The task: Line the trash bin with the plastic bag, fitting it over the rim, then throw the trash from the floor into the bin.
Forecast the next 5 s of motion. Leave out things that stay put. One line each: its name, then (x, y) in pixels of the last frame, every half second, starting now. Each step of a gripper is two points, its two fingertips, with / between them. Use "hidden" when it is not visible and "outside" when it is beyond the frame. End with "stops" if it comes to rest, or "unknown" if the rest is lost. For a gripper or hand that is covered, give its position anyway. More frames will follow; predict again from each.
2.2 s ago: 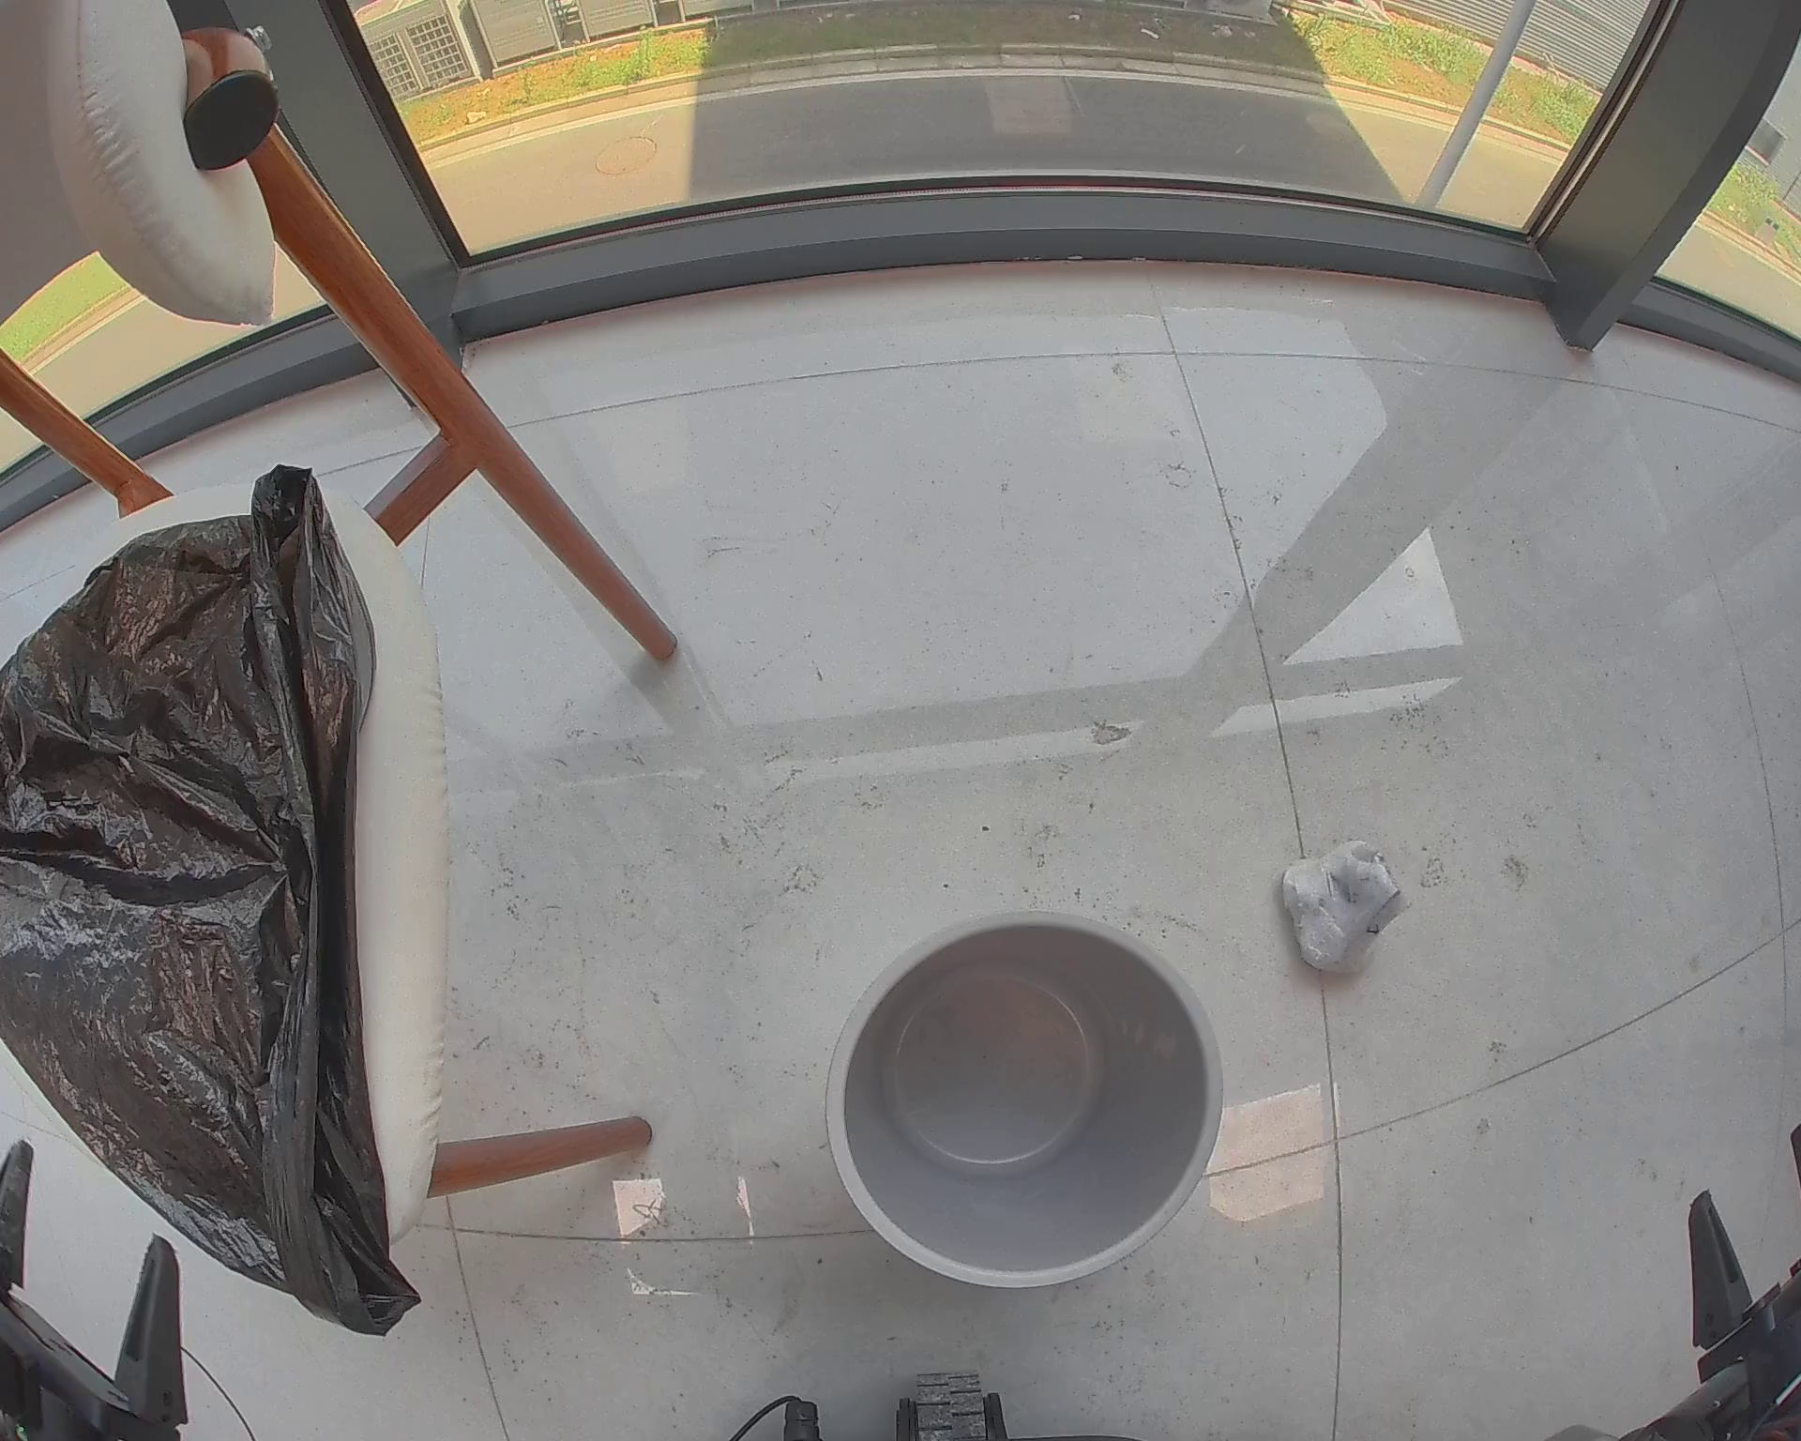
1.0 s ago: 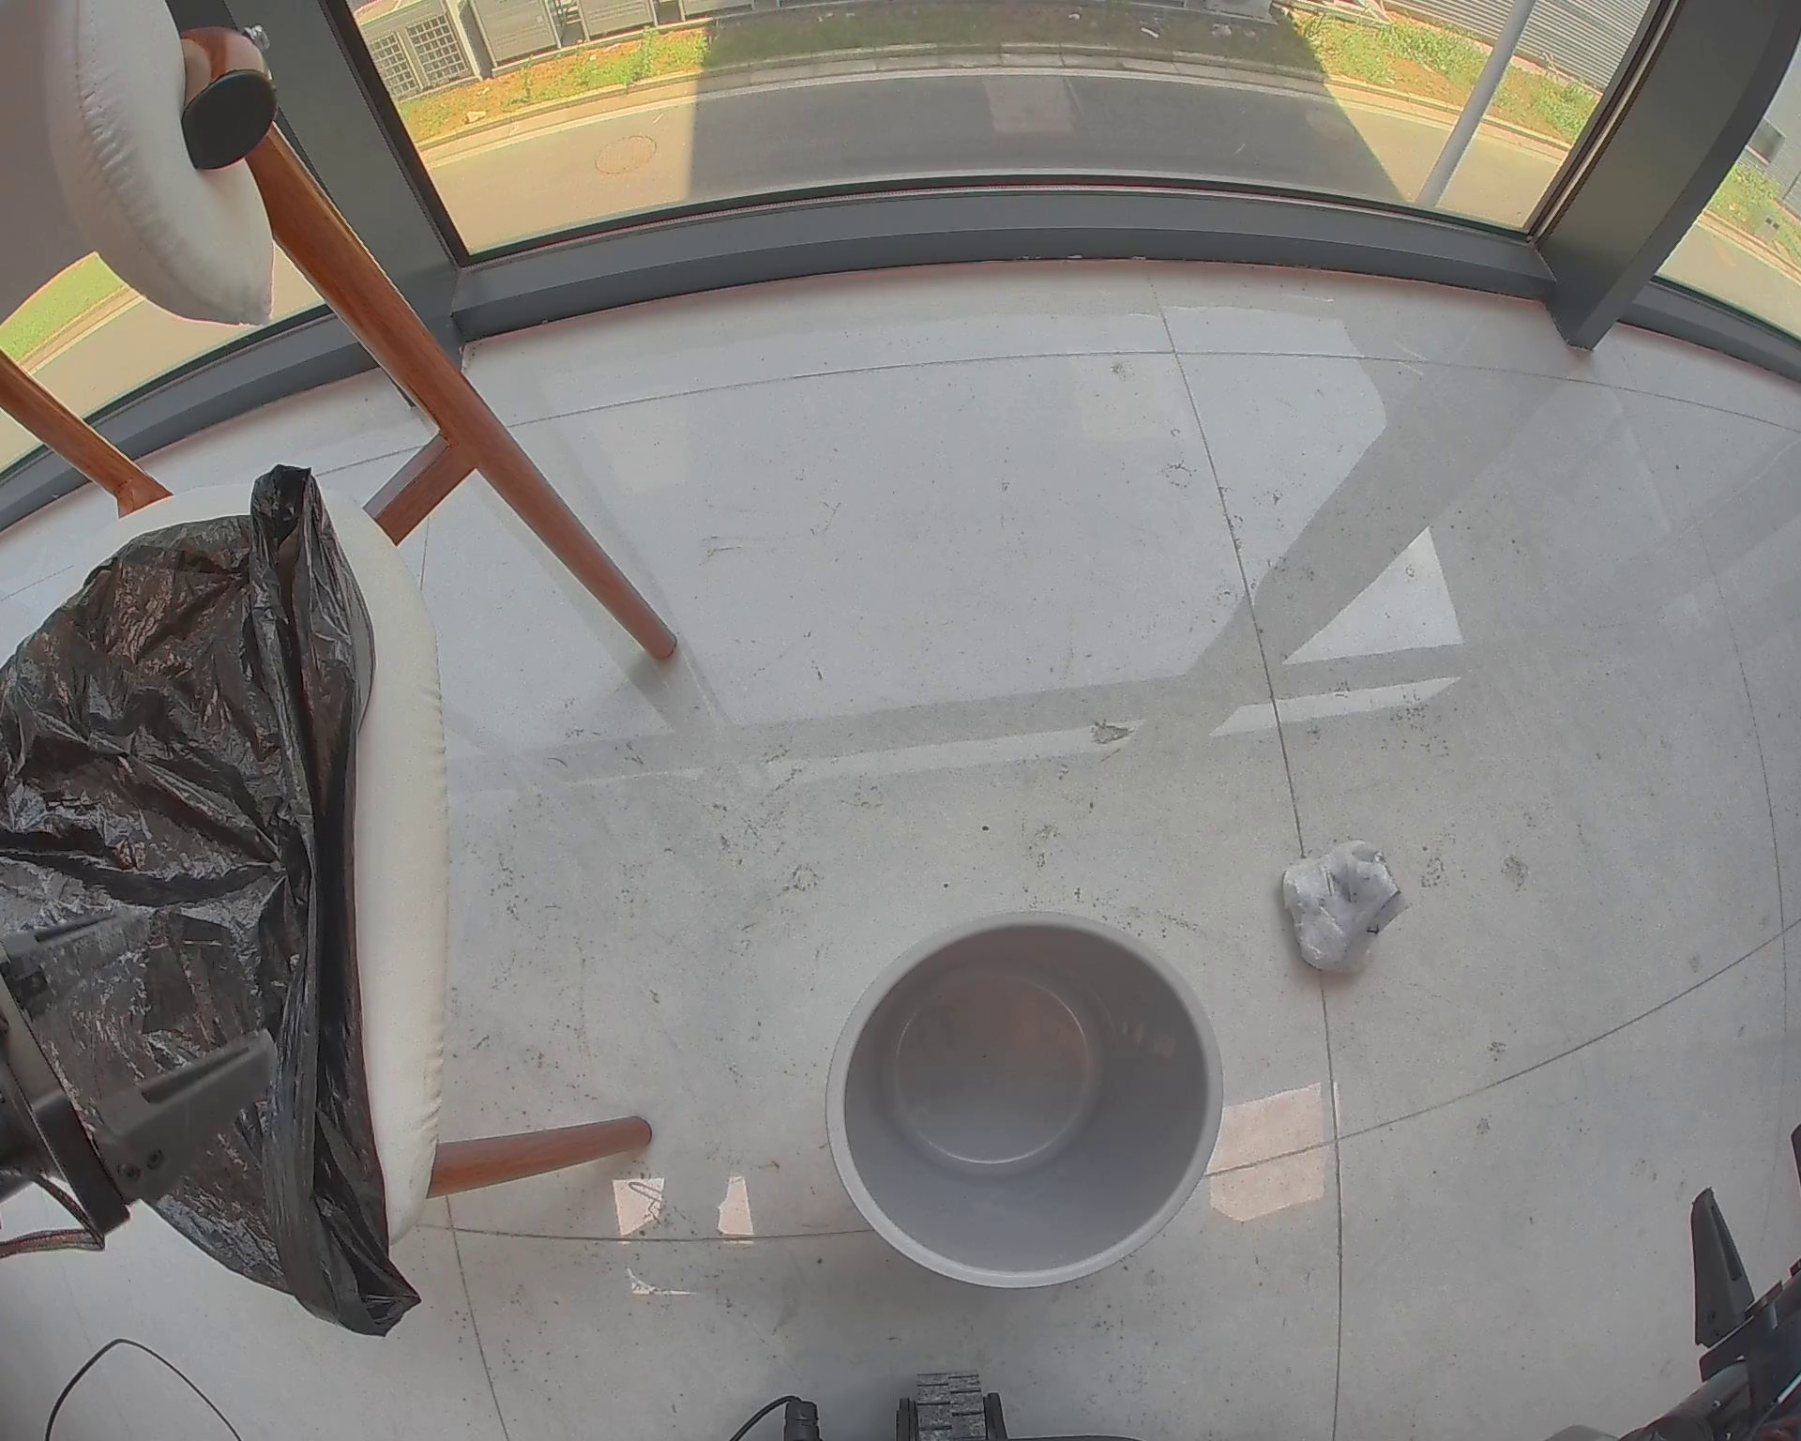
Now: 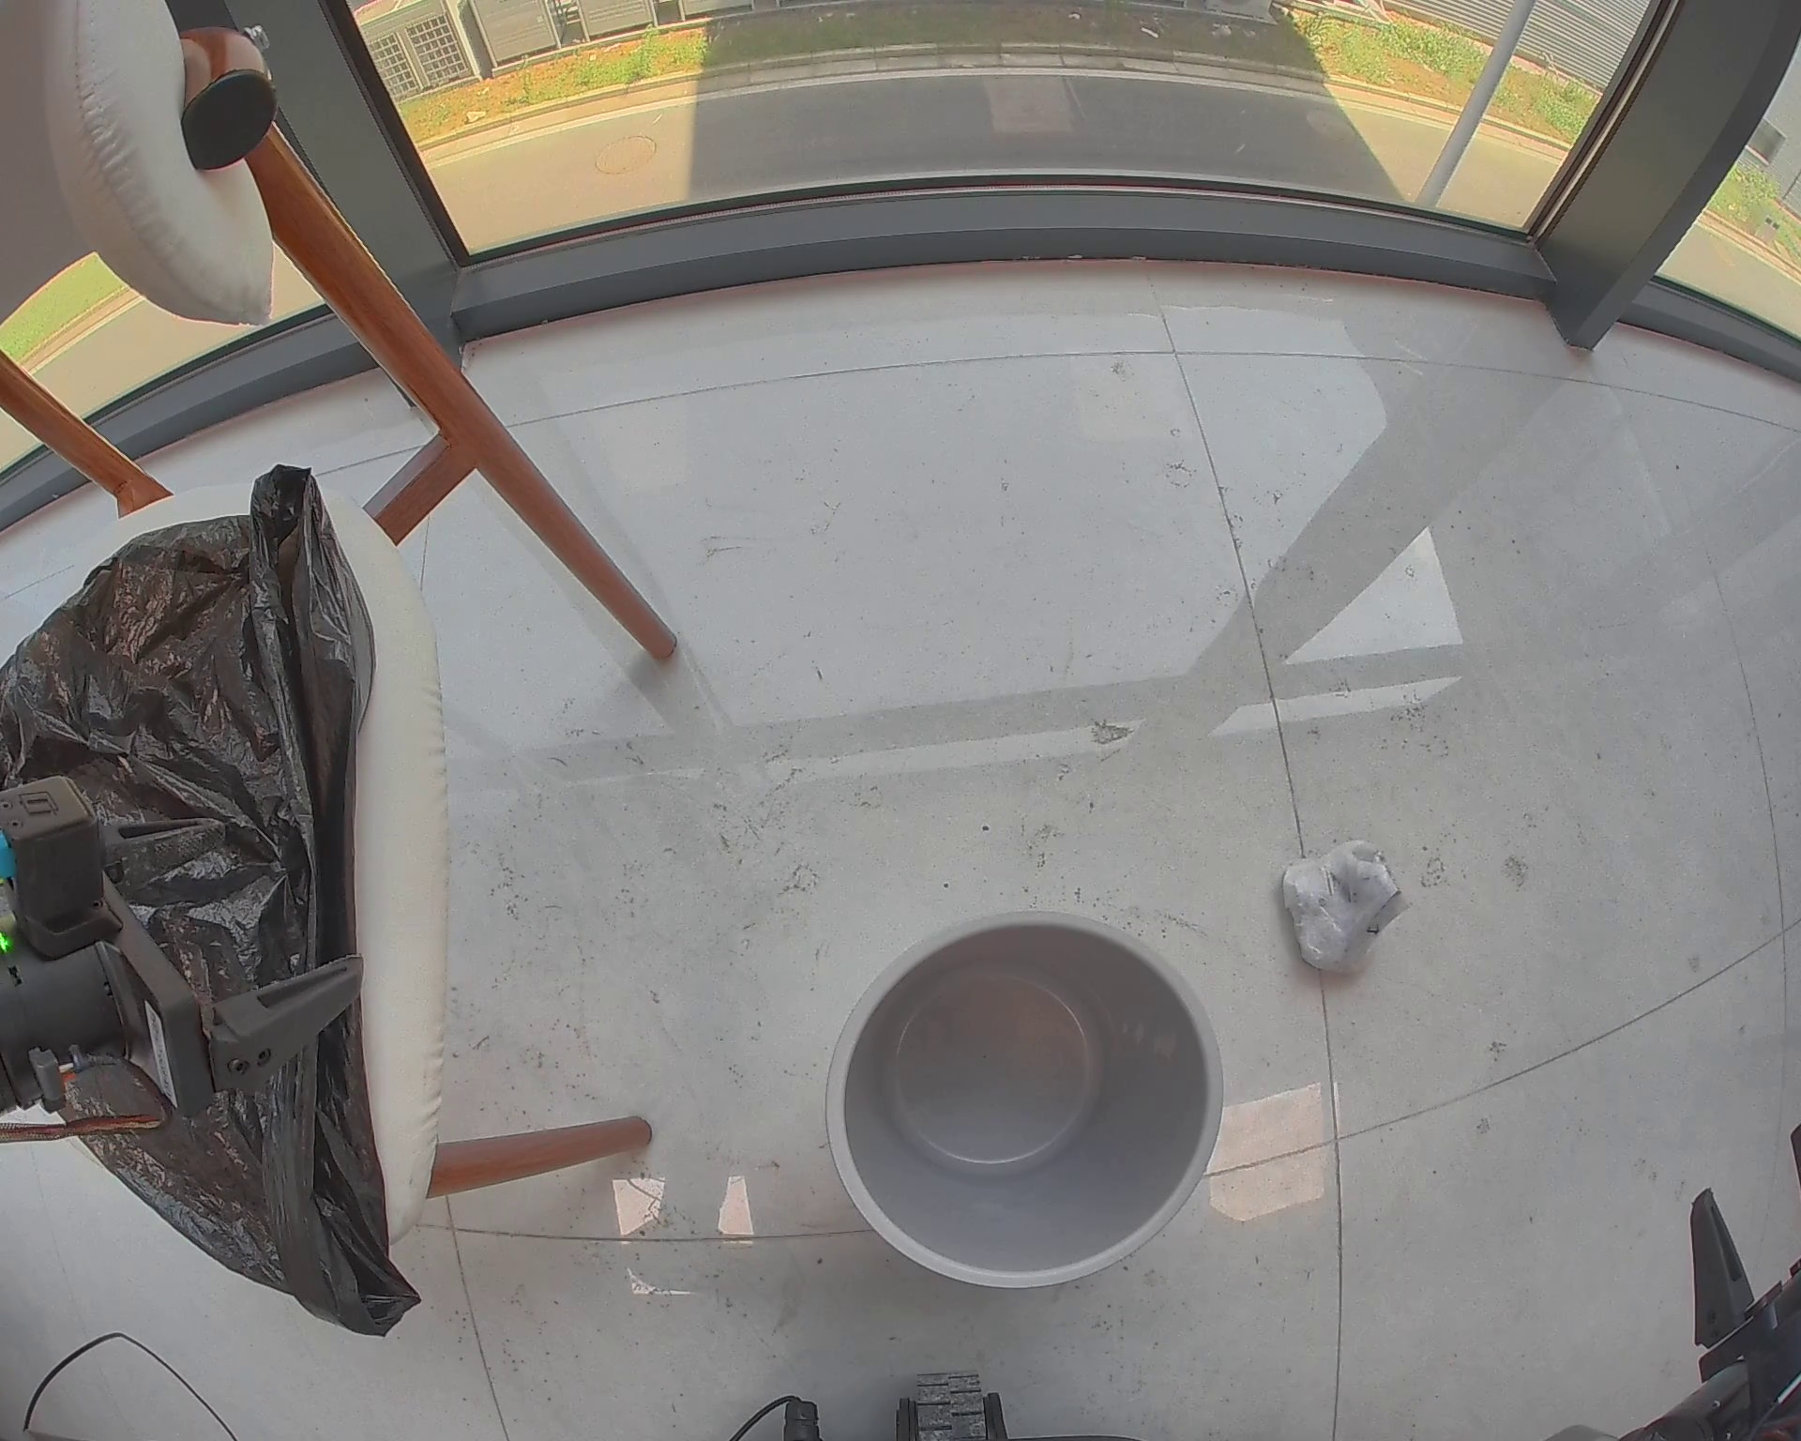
black plastic bag: (197, 887) (197, 887) (198, 887) (200, 891) (203, 901) (196, 927) (198, 949) (295, 879) (704, 883) (1168, 1129) (1272, 1185)
robot's left gripper: (216, 837)/(350, 960) (247, 830)/(381, 969) (291, 781)/(444, 892) (272, 811)/(429, 914) (318, 860)/(339, 874) (314, 894)/(322, 898) (293, 896)/(298, 898) (239, 977)/(235, 985) (937, 1231)/(962, 1259) outside (1318, 1385)/(1336, 1395)

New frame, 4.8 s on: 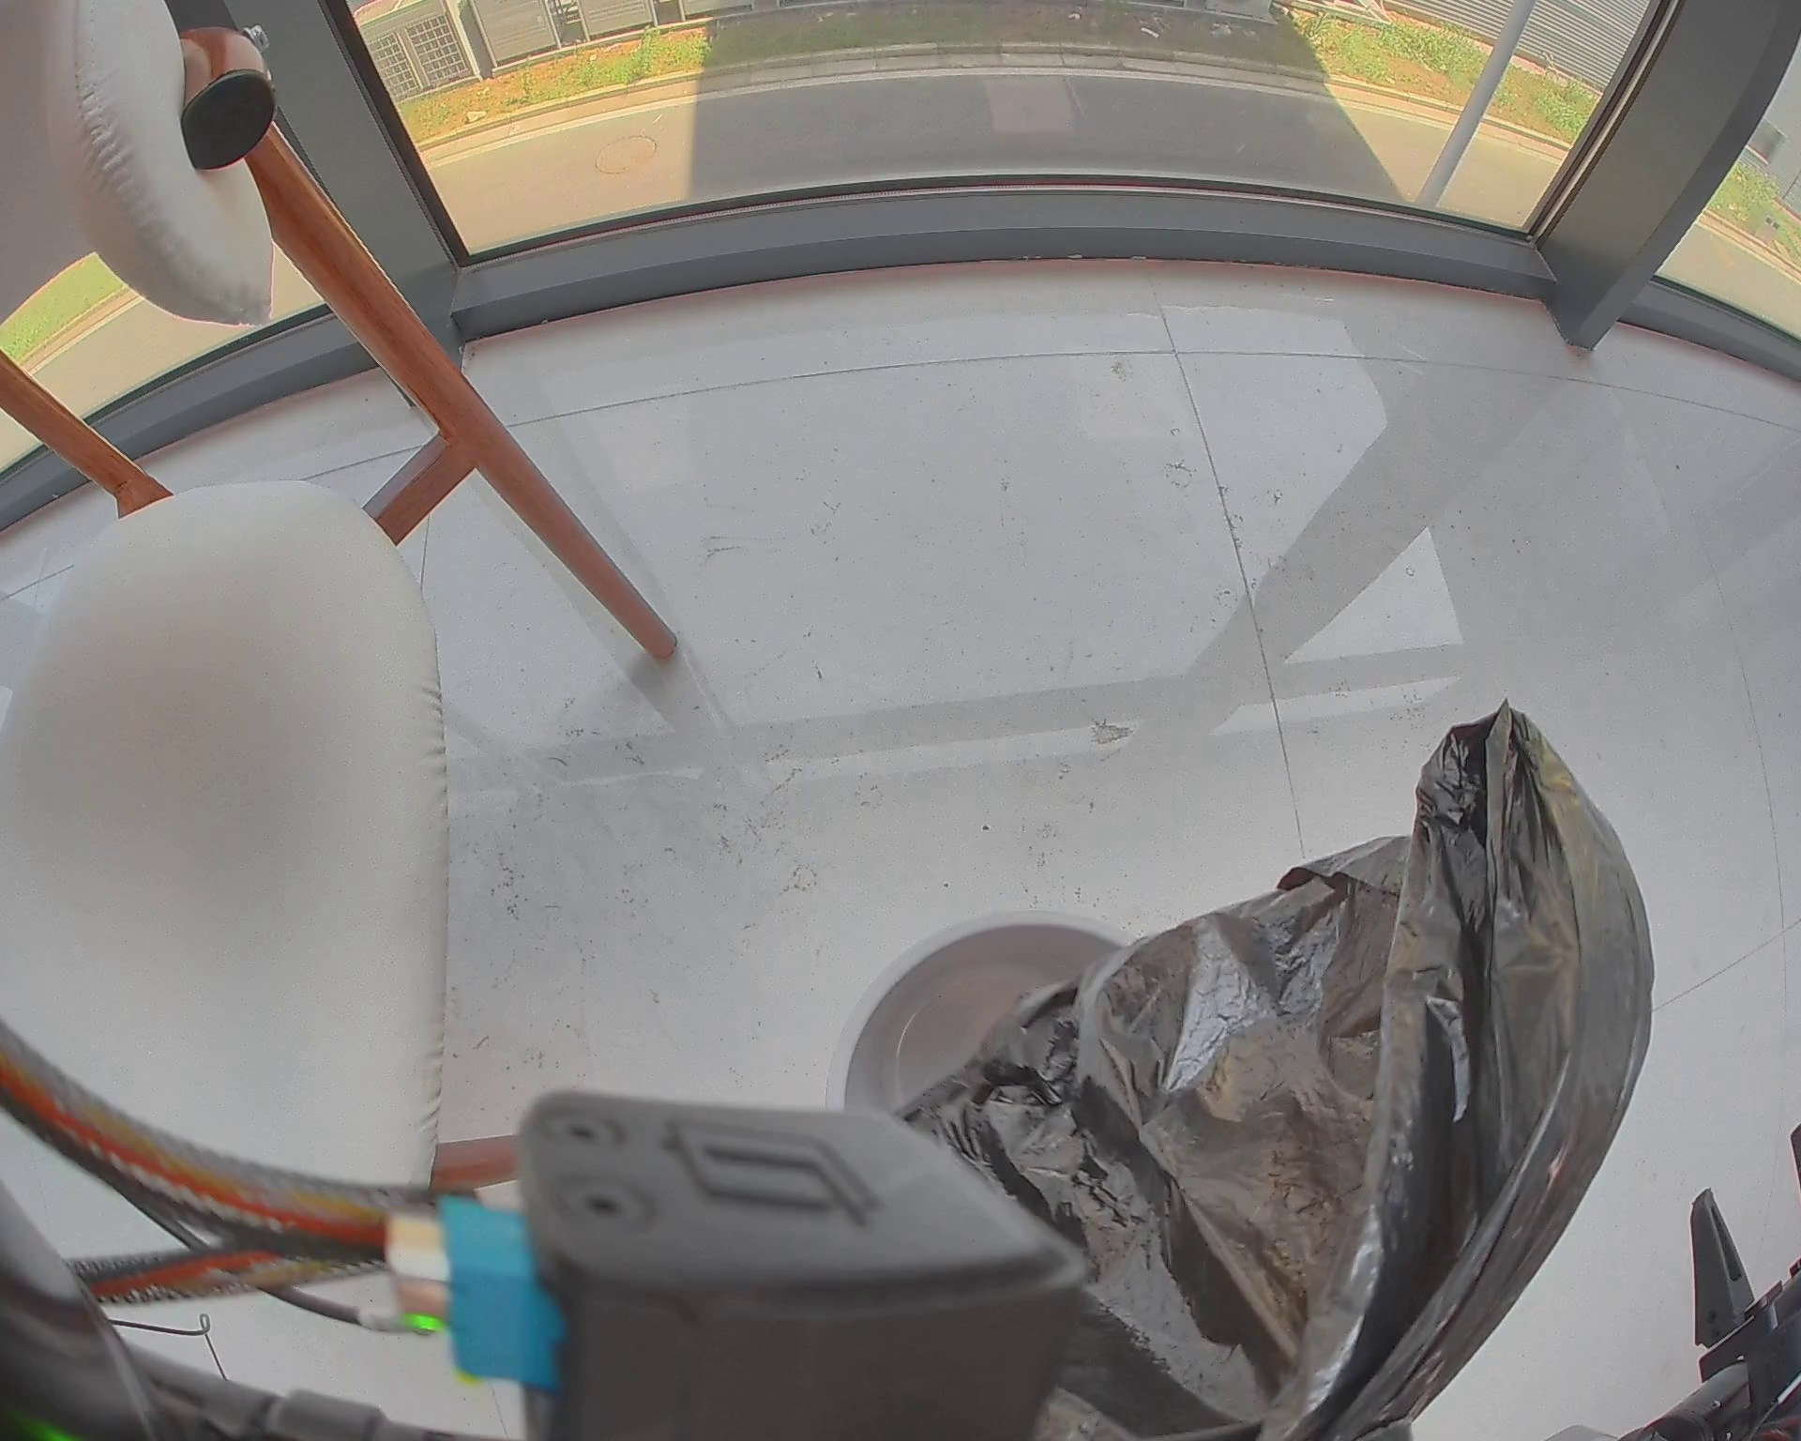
black plastic bag: (1295, 1196) (1238, 1168) (1112, 1105) (985, 1041) (967, 1065) (950, 1088) (961, 1094) (958, 1073) stops
robot's left gripper: (1372, 1429)/(1391, 1439) (1261, 1323)/(1278, 1333) (1124, 1090)/(1140, 1099) (1140, 918)/(1156, 925) (1028, 1048)/(1040, 1058) (922, 1199)/(930, 1210) (968, 1168)/(975, 1178) (984, 1140)/(990, 1150) (977, 1138)/(984, 1148) stops
robot's right gripper: (1702, 1200)/(1794, 1140) (1702, 1200)/(1794, 1140) (1702, 1200)/(1794, 1140) (1702, 1201)/(1794, 1141) (1702, 1200)/(1794, 1140) (1702, 1200)/(1794, 1140) (1705, 1198)/(1797, 1137) outside (1494, 897)/(1558, 967) (1211, 930)/(1346, 978) (1142, 930)/(1286, 971)

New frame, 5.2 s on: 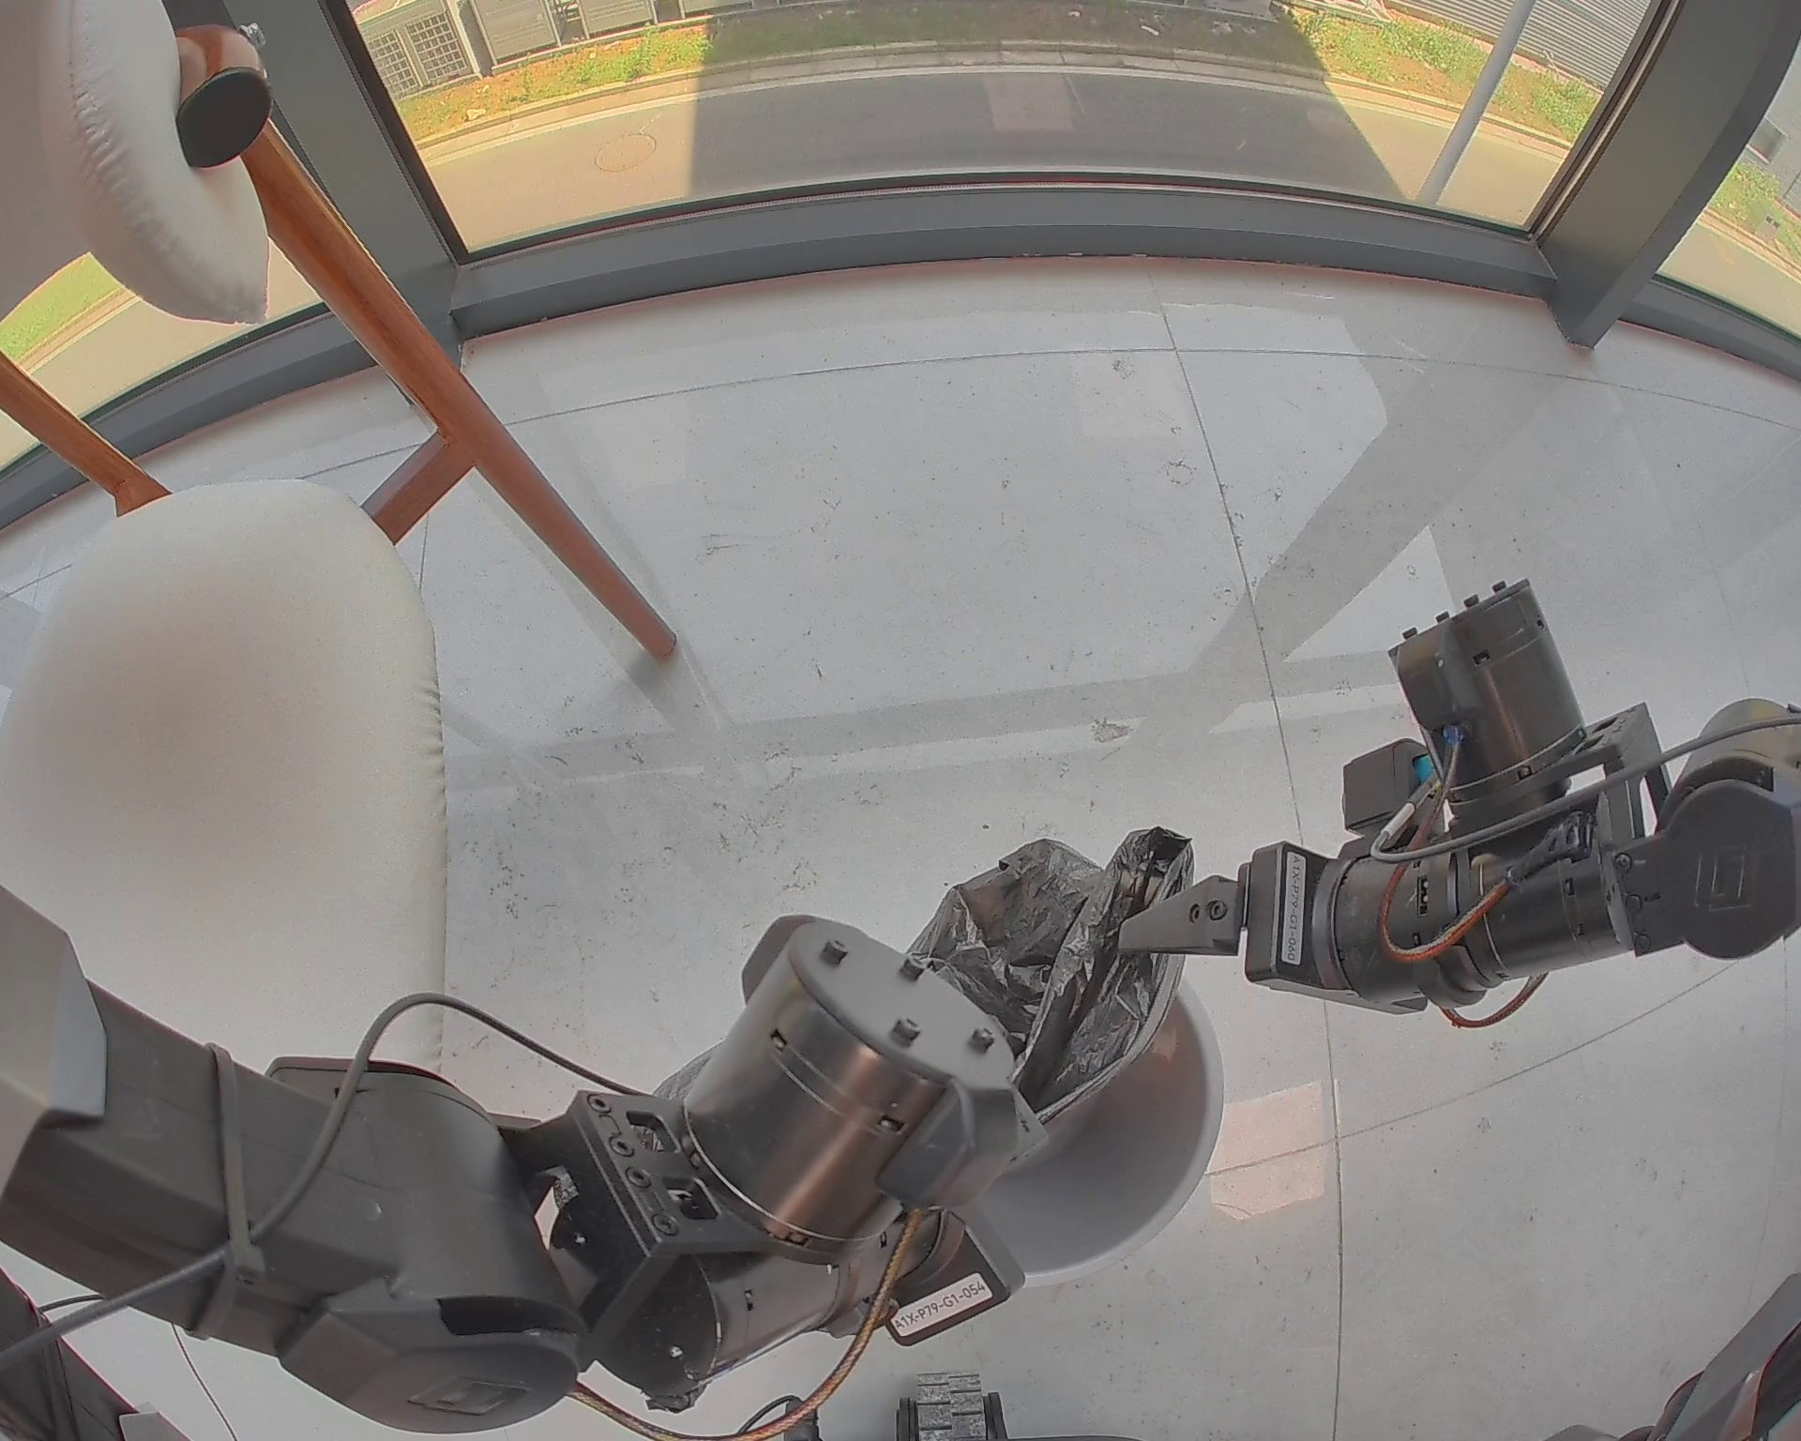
black plastic bag: (948, 1075) (954, 1075) (965, 1080) (989, 1104) (1007, 1116) (1007, 1041) (1007, 918) (1030, 892) (1071, 863) stops
robot's left gripper: (968, 1141)/(975, 1150) (972, 1133)/(978, 1142) (974, 1133)/(980, 1142) (1072, 1177)/(1080, 1185) (1107, 1225)/(1114, 1233) (1115, 1167)/(1123, 1175) (1109, 993)/(1117, 1000) (1135, 1005)/(1143, 1011) (1153, 948)/(1161, 954) (1172, 862)/(1180, 867) (1145, 893)/(1212, 935)
robot's right gripper: (1130, 948)/(1274, 983) (1138, 963)/(1279, 990) (1180, 957)/(1187, 958) (1202, 986)/(1208, 986) (1271, 1022)/(1277, 1021) (1230, 882)/(1236, 882) (1217, 782)/(1222, 783) (1249, 741)/(1255, 742) (1246, 651)/(1252, 653) (1224, 626)/(1229, 627) (1241, 645)/(1246, 646)

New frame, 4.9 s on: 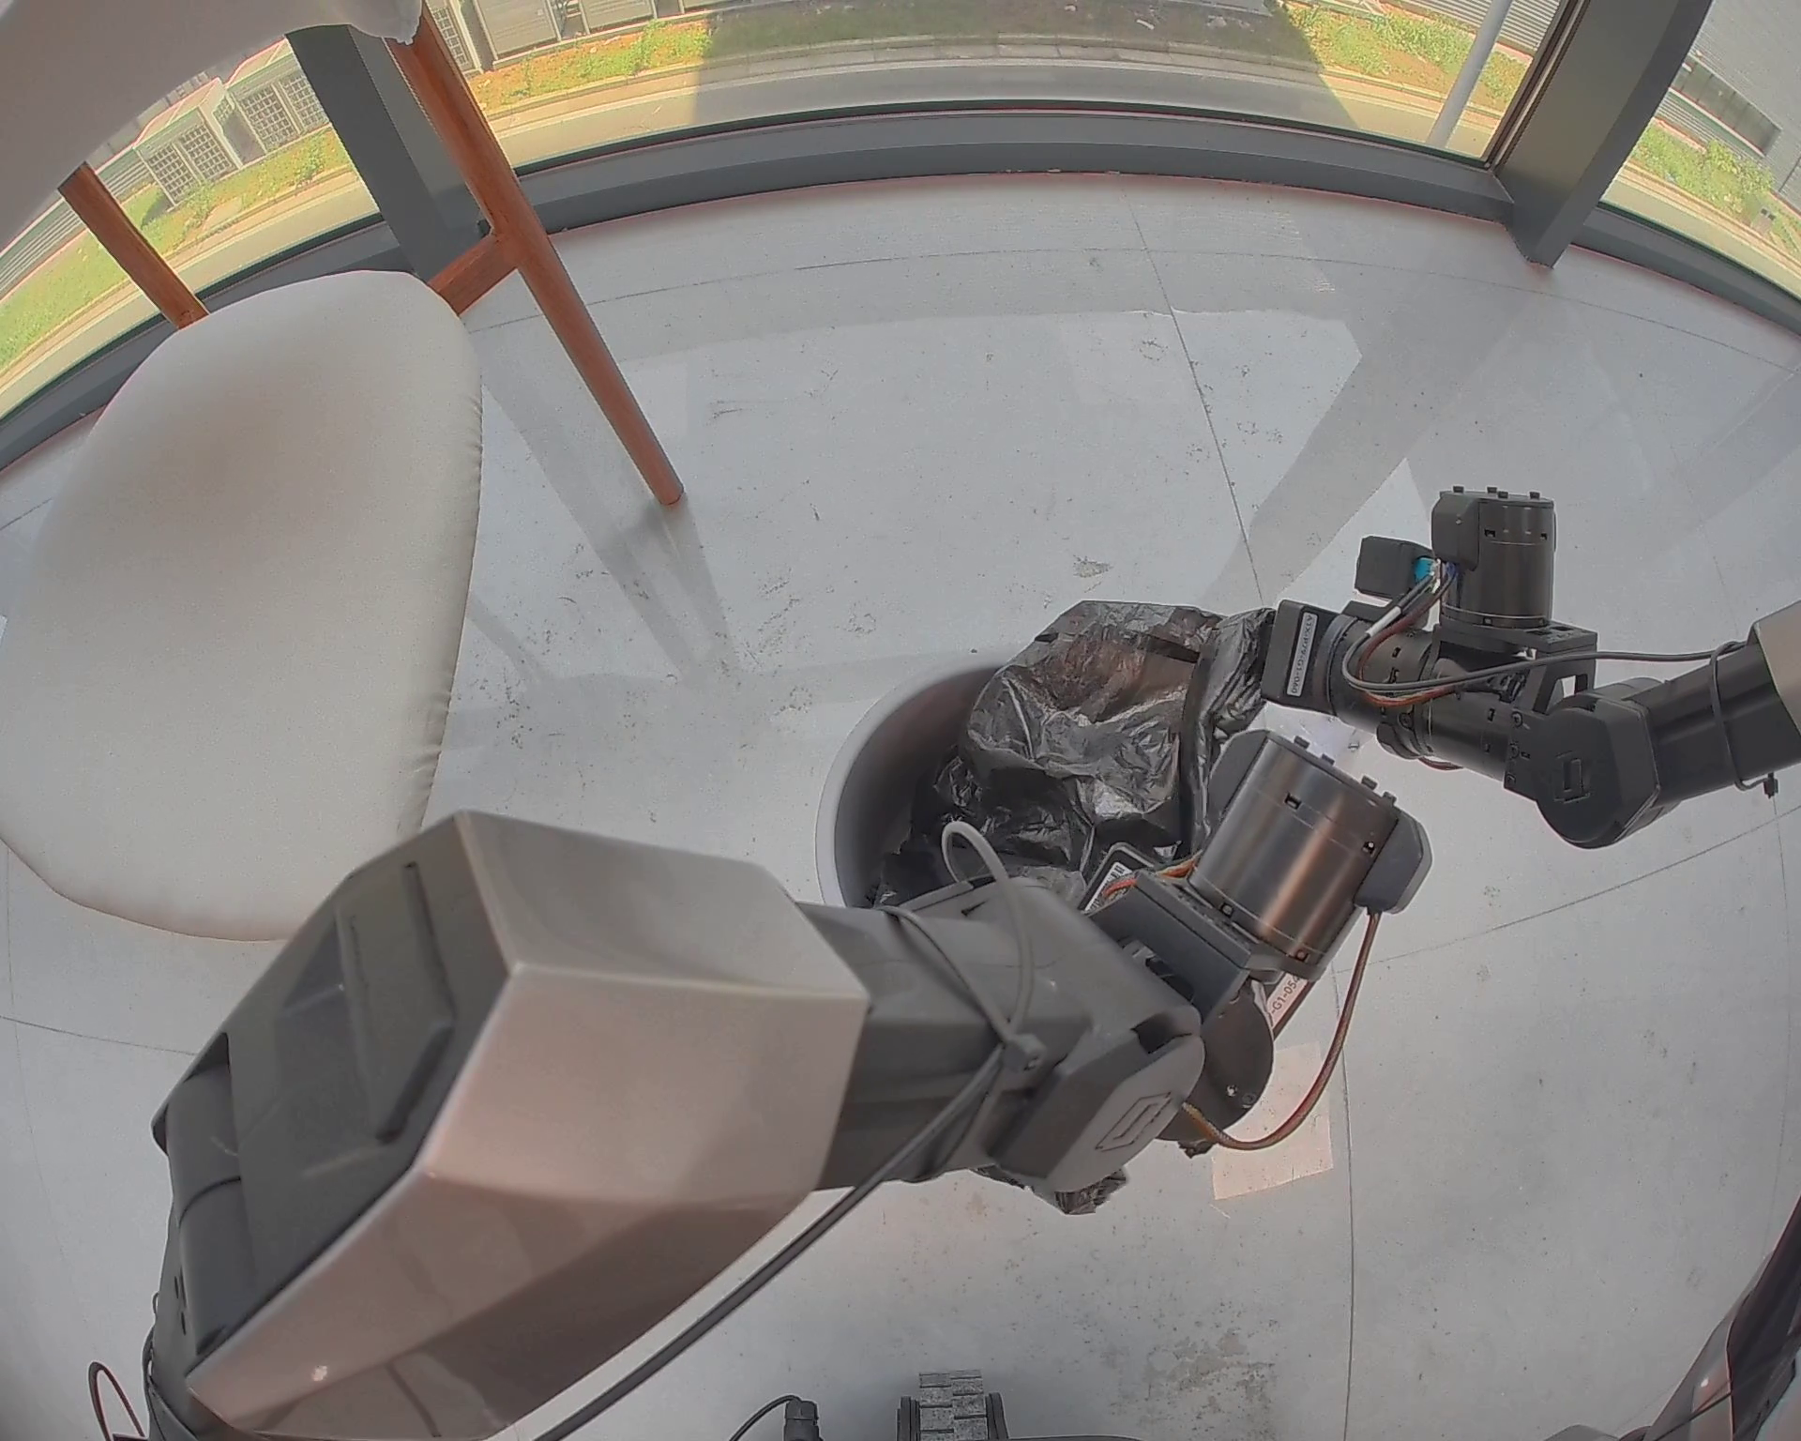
black plastic bag: (1069, 858) (1074, 851) (1075, 855) (1073, 851) (1069, 844) (1067, 845) (1048, 866) (1022, 888) (1022, 874) (1032, 865) (1059, 848)
robot's left gripper: (1171, 903)/(1194, 917) (1105, 885)/(1249, 976) (1126, 884)/(1269, 973) (1111, 908)/(1249, 995) (1058, 878)/(1197, 958) (1089, 891)/(1168, 935) (1098, 893)/(1105, 897) (985, 741)/(994, 744) (1012, 793)/(1017, 794) (983, 888)/(1145, 949) (1002, 853)/(1181, 912)
robot's right gripper: (1237, 642)/(1242, 643) (1244, 649)/(1249, 650) (1241, 648)/(1246, 649) (1240, 646)/(1244, 647) (1235, 652)/(1240, 653) (1233, 649)/(1238, 650) (1236, 660)/(1241, 661) (1214, 709)/(1219, 710) (1218, 716)/(1222, 717) (1222, 711)/(1227, 712) (1246, 654)/(1250, 655)

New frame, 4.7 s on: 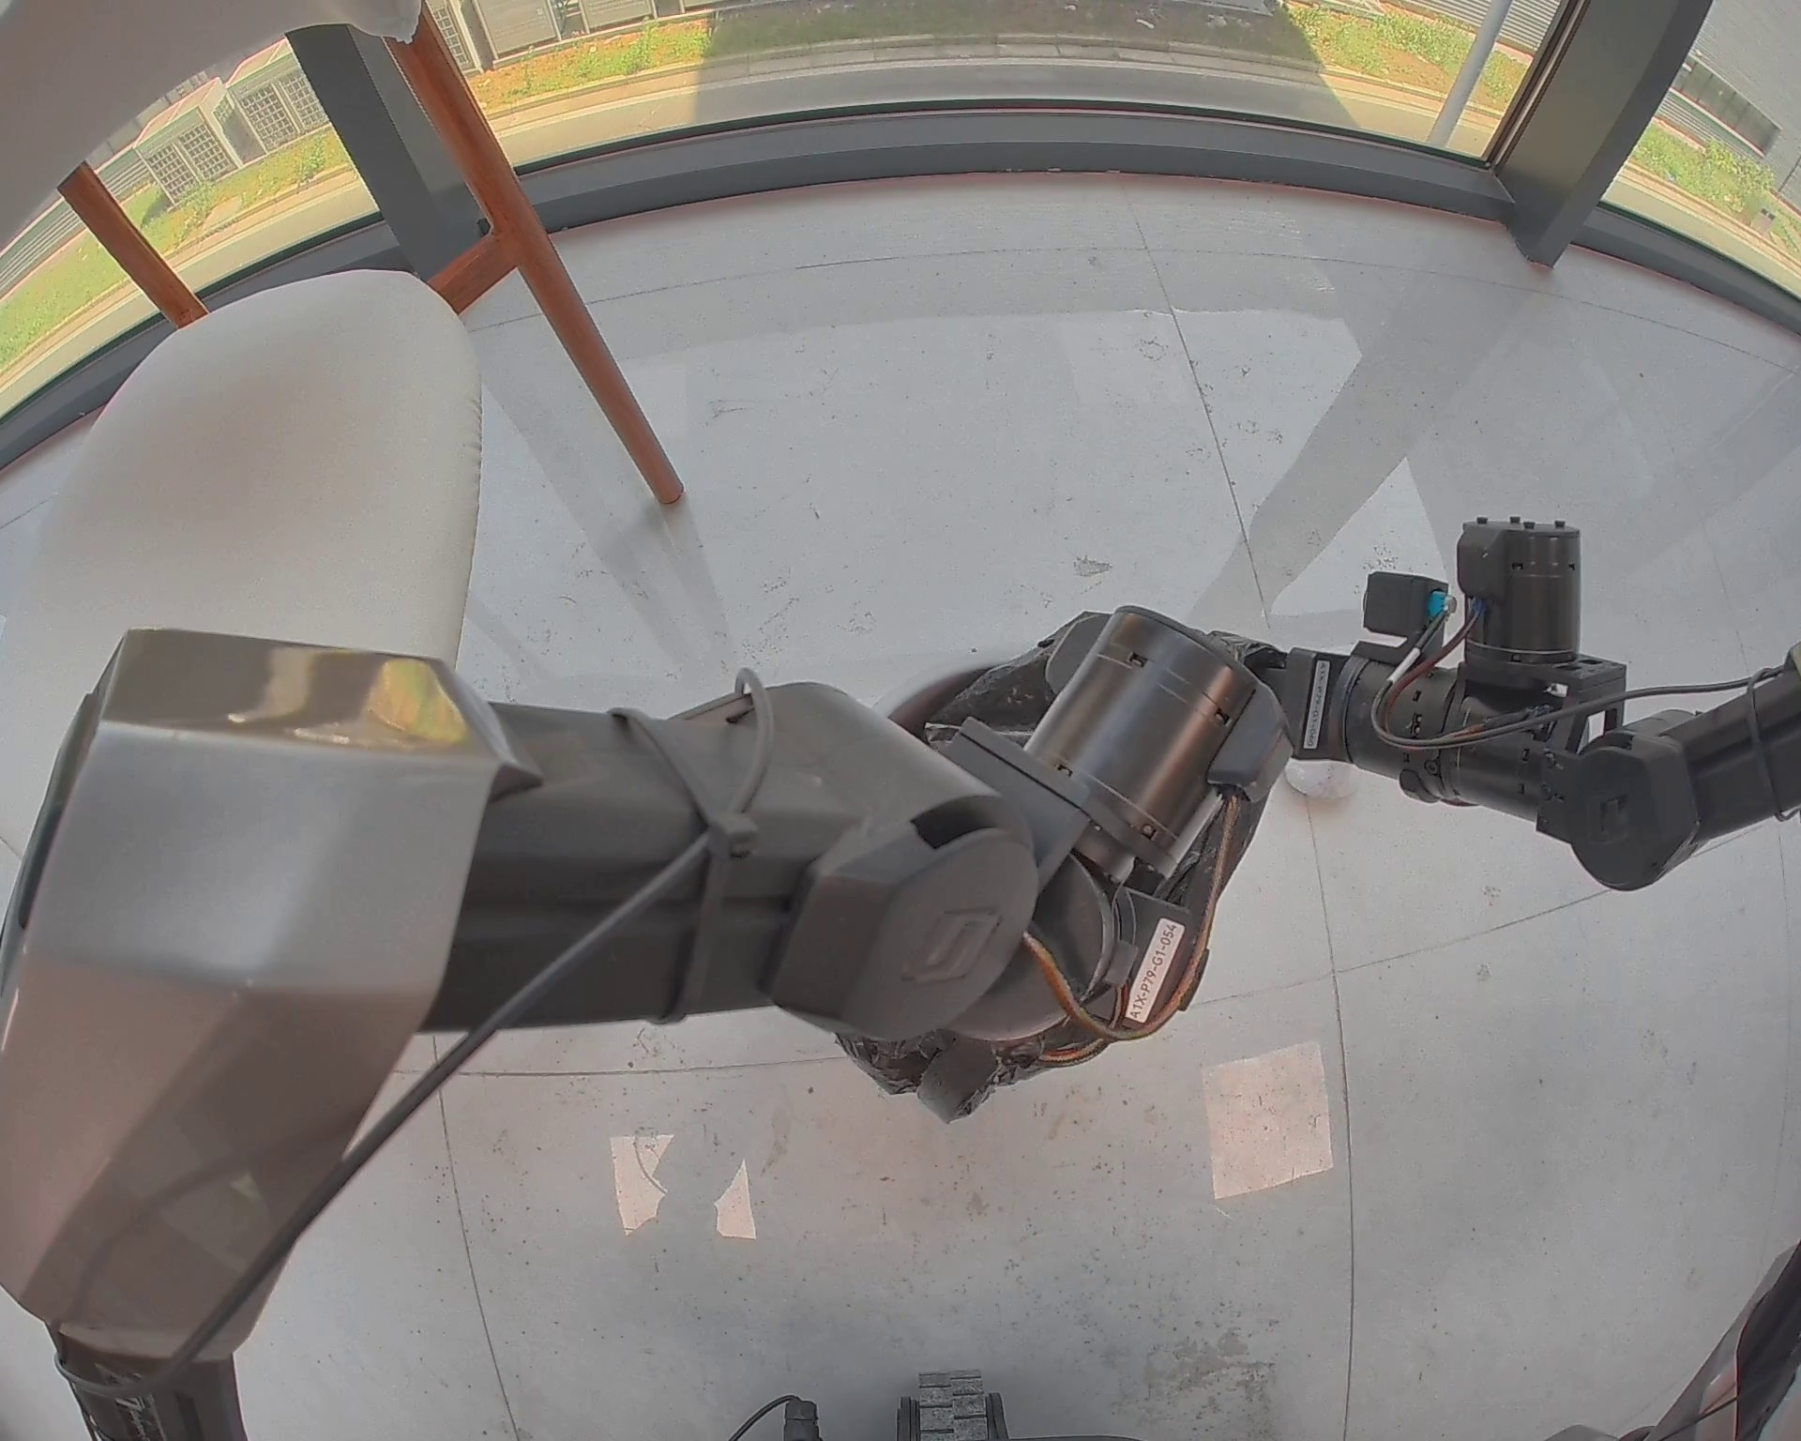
black plastic bag: (1036, 861) (1075, 839) (1075, 839) (1072, 842) (1068, 842) (1055, 836) (1034, 838) (1017, 845) (1002, 853) stops
robot's left gripper: (977, 889)/(1155, 957) (1005, 874)/(1178, 933) (1035, 875)/(1198, 925) (1085, 855)/(1093, 857) (1059, 793)/(1066, 794) (961, 676)/(968, 677) (910, 680)/(917, 681) (844, 716)/(852, 717) (801, 756)/(808, 758) (802, 757)/(809, 758) (776, 722)/(816, 731)
robot's right gripper: (1233, 686)/(1237, 687) (1249, 648)/(1253, 648) (1247, 644)/(1251, 644) (1249, 641)/(1254, 641) (1263, 645)/(1267, 645) (1266, 613)/(1269, 614) (1185, 606)/(1242, 608) (1218, 781)/(1307, 776) (1256, 855)/(1345, 841) (1178, 811)/(1275, 794) (1133, 826)/(1232, 810)

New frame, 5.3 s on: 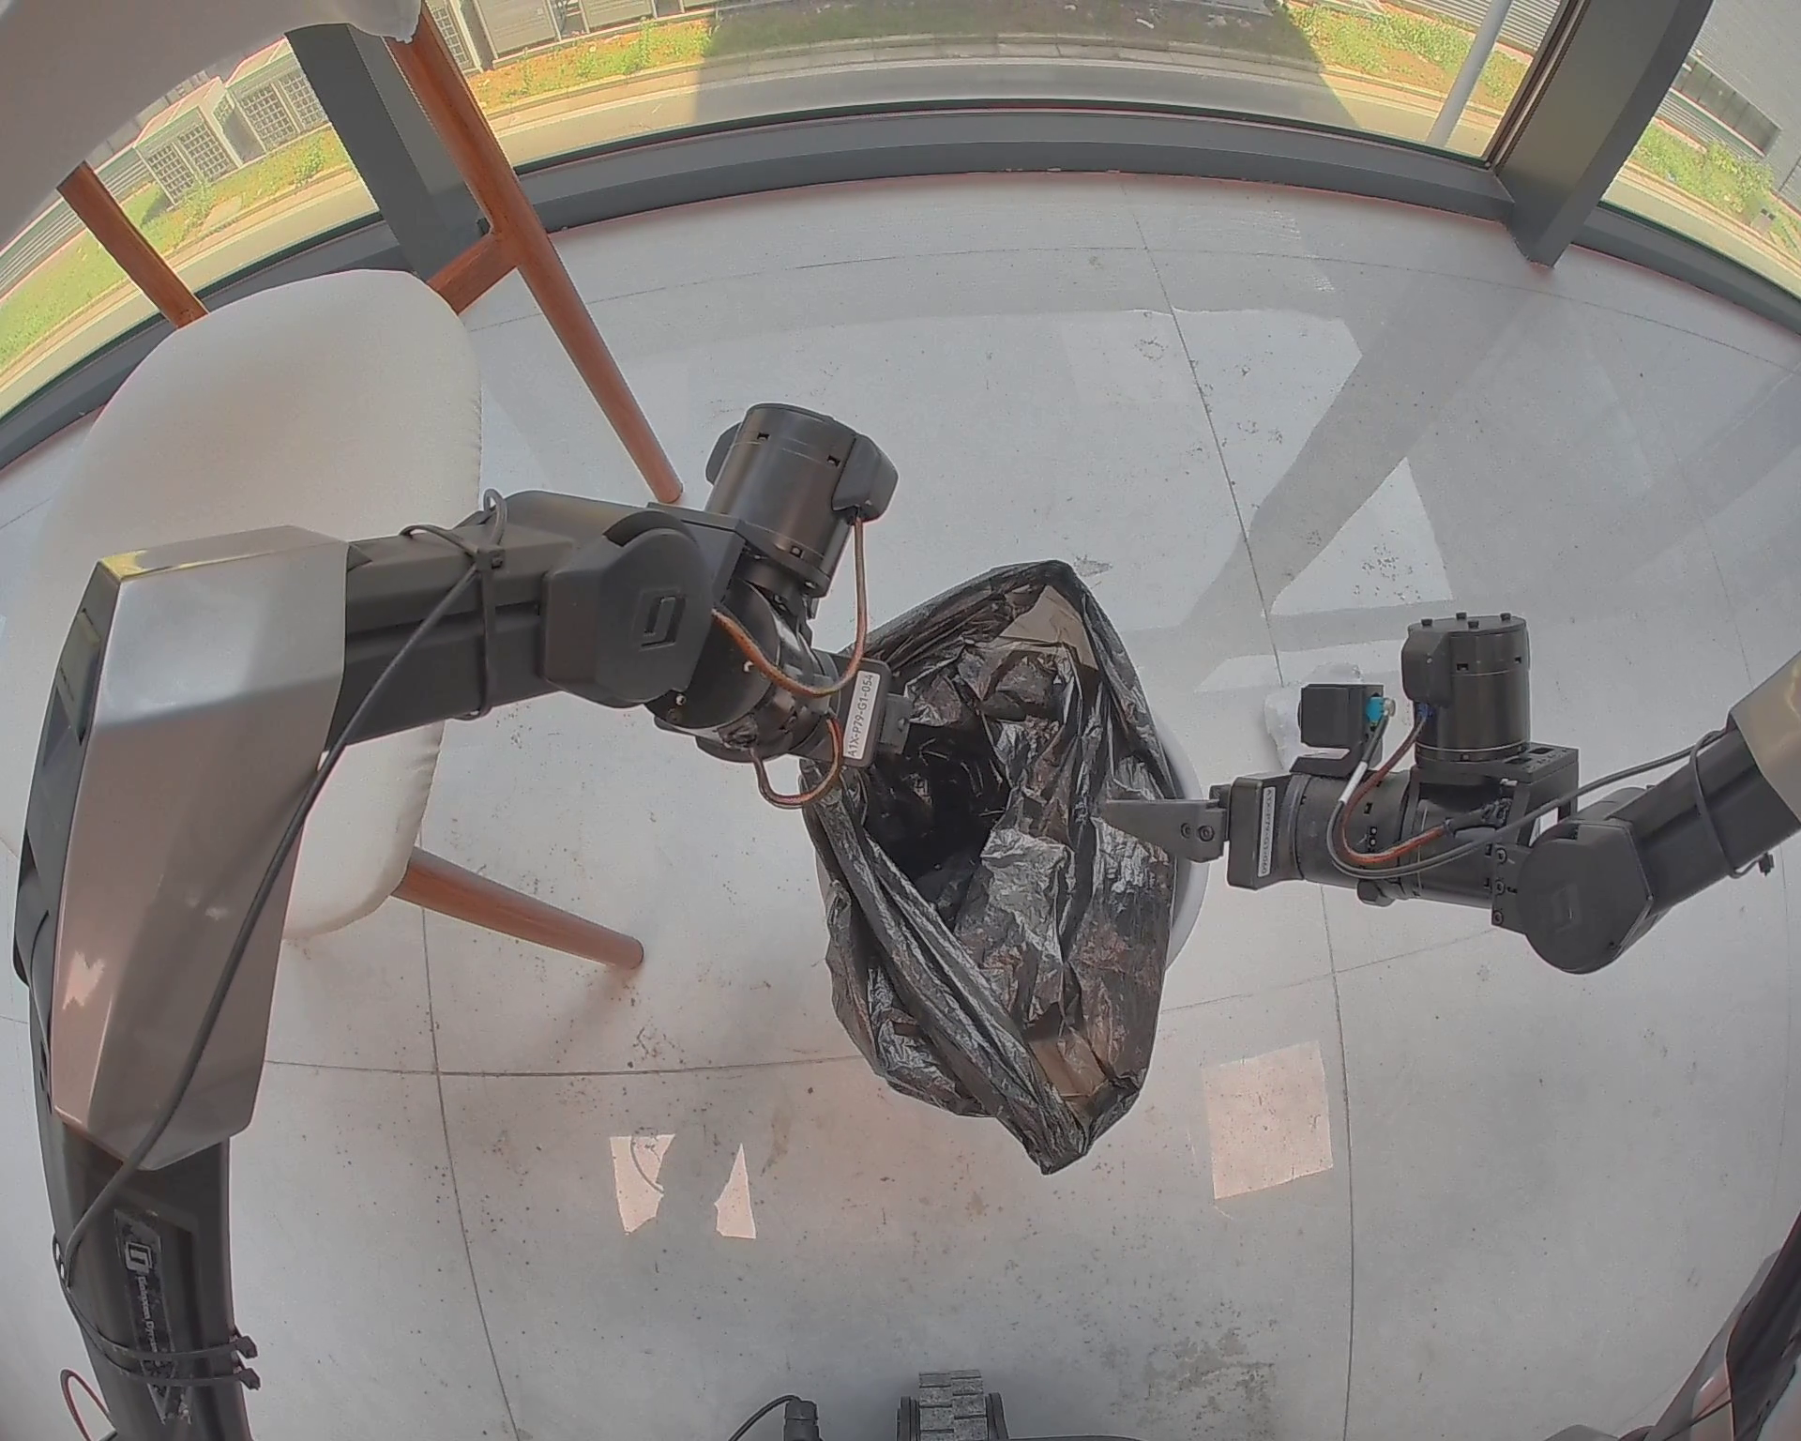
black plastic bag: (999, 853) (1005, 853) (999, 847) (1000, 847) (1004, 848) (1022, 826) (1052, 799) (1060, 812) (1045, 826) (1022, 833) (1002, 833)
robot's left gripper: (717, 700)/(877, 732) (709, 679)/(872, 708) (756, 671)/(932, 685) (744, 786)/(920, 789) (807, 853)/(938, 854) (842, 907)/(850, 907) (808, 882)/(816, 882) (799, 892)/(807, 892) (784, 901)/(792, 901) (673, 878)/(787, 880) (601, 878)/(759, 890)
robot's right gripper: (1111, 820)/(1211, 804) (1056, 828)/(1157, 811) (1095, 793)/(1100, 793) (1097, 791)/(1102, 791) (1100, 790)/(1105, 789) (1127, 757)/(1132, 757) (1225, 704)/(1229, 704) (1268, 735)/(1272, 735) (1207, 794)/(1295, 782) (1235, 776)/(1329, 765) (1241, 769)/(1336, 755)

